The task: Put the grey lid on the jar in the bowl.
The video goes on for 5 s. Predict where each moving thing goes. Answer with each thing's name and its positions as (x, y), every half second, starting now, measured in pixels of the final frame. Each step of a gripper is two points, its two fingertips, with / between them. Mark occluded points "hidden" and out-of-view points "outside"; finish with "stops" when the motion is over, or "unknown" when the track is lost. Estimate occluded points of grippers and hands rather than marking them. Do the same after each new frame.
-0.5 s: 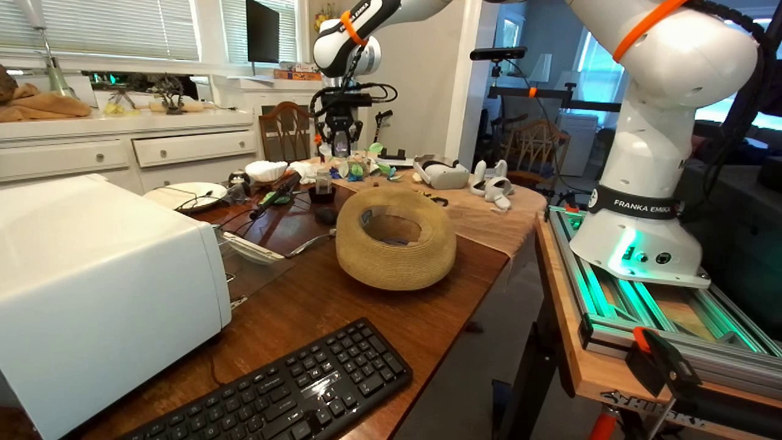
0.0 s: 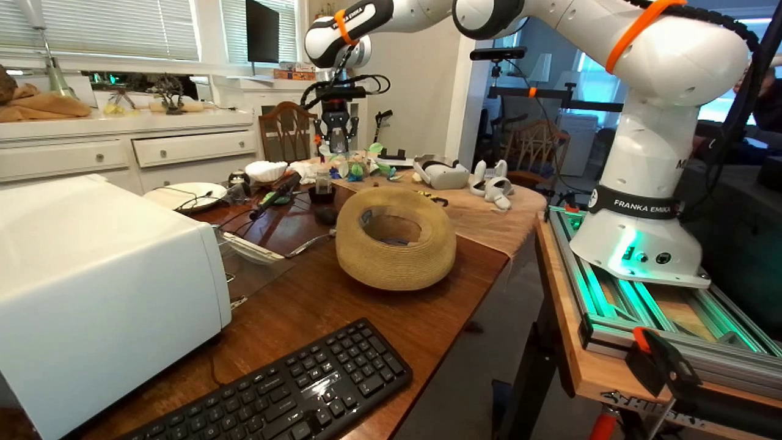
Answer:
gripper: (346, 151)/(333, 153) (334, 164)/(321, 165) (329, 166)/(316, 167) (327, 168)/(314, 169) (327, 168)/(314, 169) (327, 168)/(314, 169) (327, 166)/(313, 167) (328, 168)/(315, 169) (330, 169)/(317, 169) stops

